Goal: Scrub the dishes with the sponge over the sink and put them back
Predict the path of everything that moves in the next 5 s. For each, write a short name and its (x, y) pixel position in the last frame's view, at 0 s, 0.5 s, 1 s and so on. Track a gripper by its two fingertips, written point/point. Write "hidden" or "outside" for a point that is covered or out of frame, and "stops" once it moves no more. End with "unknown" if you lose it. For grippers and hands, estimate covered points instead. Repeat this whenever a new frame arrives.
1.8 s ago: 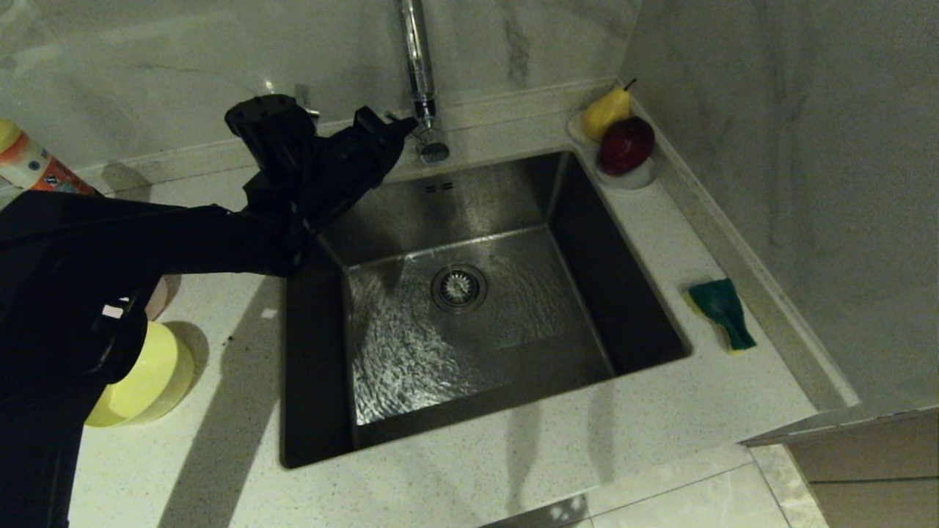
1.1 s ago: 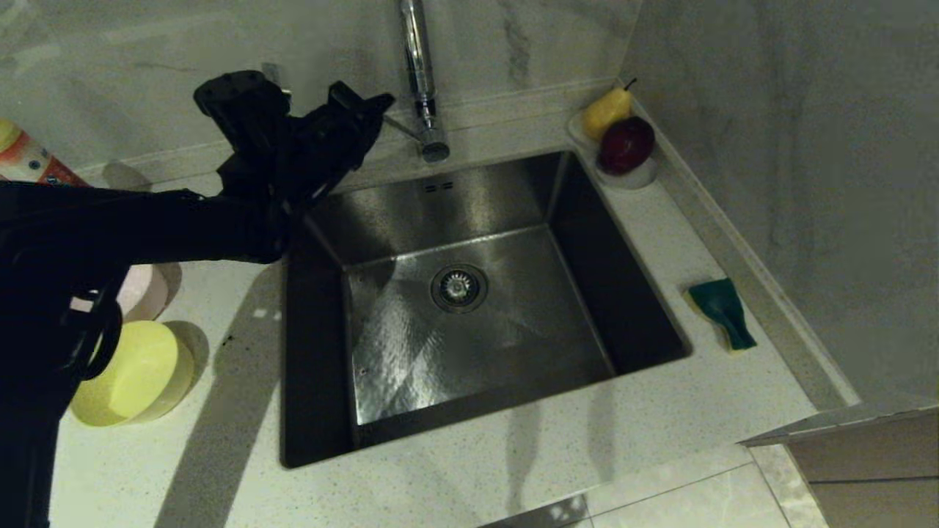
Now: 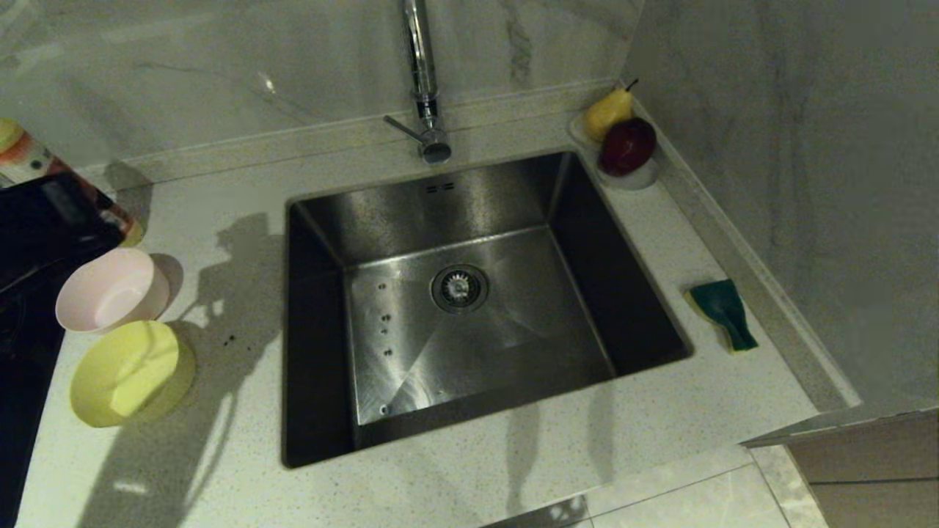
pink bowl: (113, 292) (113, 292) (113, 292) (113, 292) (113, 292) (113, 292) (113, 292) (113, 292) (113, 292) (110, 290) (93, 281)
robot's left gripper: (87, 204)/(89, 204) outside outside outside outside (2, 306)/(49, 276) (8, 345)/(74, 288) (9, 372)/(79, 305) (28, 390)/(97, 319) (38, 394)/(105, 324) (60, 370)/(90, 338)

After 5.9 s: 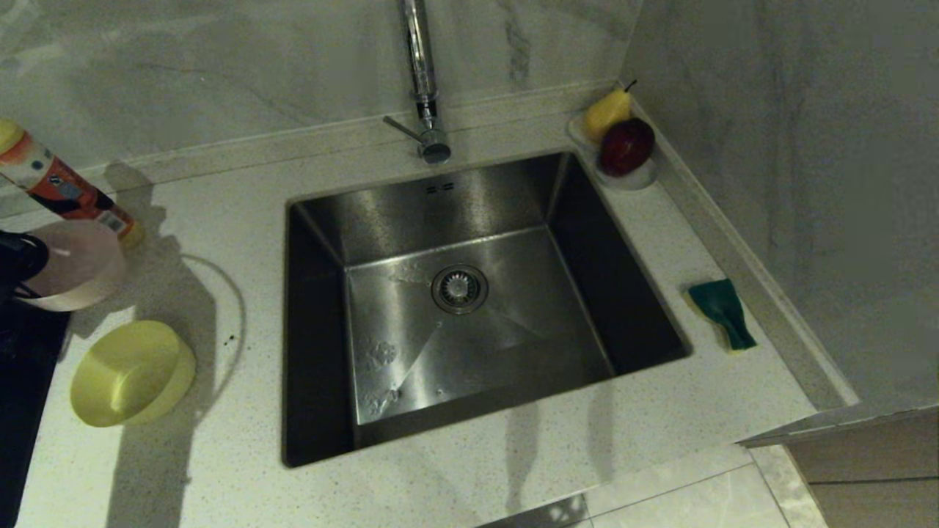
pink bowl: (65, 265) (36, 241) (84, 315) (107, 357) (104, 362) (101, 366) (104, 367) (111, 368) (118, 374) stops
robot's left gripper: (27, 305)/(28, 304) outside (44, 366)/(46, 365) (65, 399)/(67, 397) (66, 405)/(67, 404) (55, 410)/(56, 409) (61, 414)/(62, 413) (71, 409)/(72, 408) (52, 419)/(78, 394) outside/(58, 346) outside

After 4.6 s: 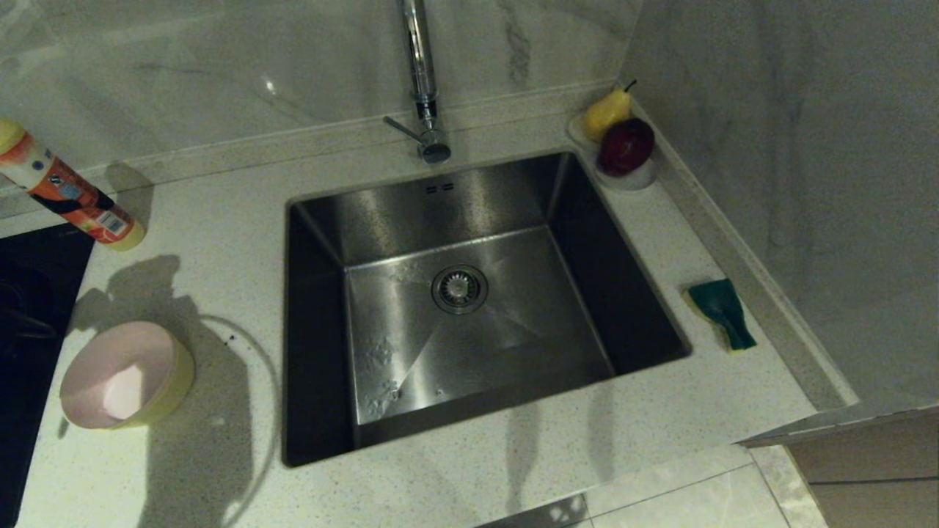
robot's left gripper: outside/(44, 333) outside outside outside outside outside outside outside outside outside outside

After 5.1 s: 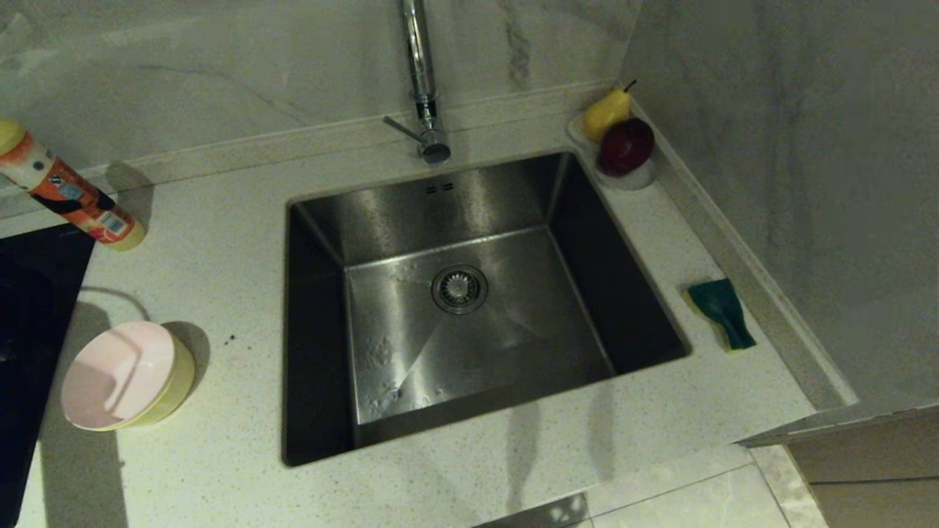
teal bowl: hidden hidden hidden (12, 324) (49, 349) (93, 377) (95, 373) (98, 371) (102, 369) (108, 372) (110, 374)
robot's left gripper: outside outside outside outside (25, 406)/(27, 404) (43, 416)/(45, 415) (39, 410)/(41, 409) (51, 407)/(53, 406) (56, 403)/(57, 401) (34, 407)/(71, 382) outside/(63, 318)

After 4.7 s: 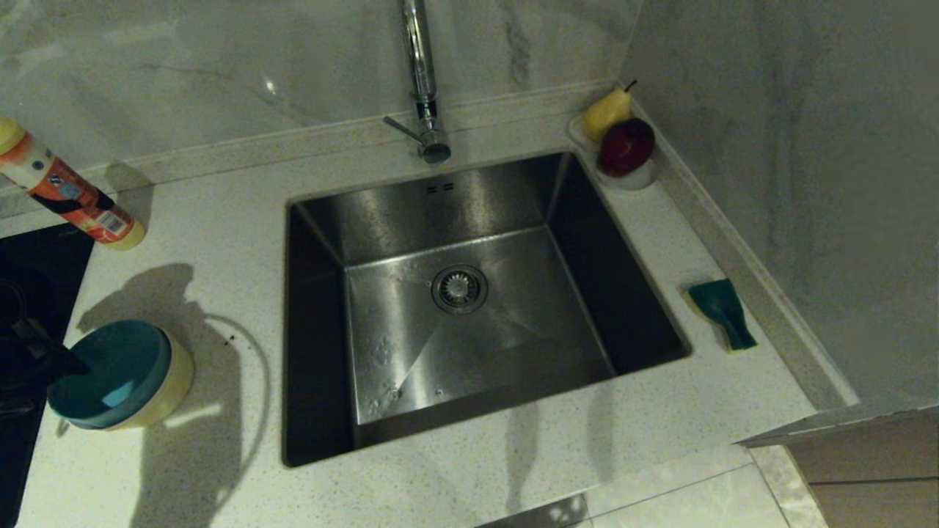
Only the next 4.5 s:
robot's left gripper: (22, 406)/(77, 369) outside/(47, 285) outside/(21, 207) (129, 168)/(131, 168) (114, 183)/(116, 183) outside outside outside outside outside

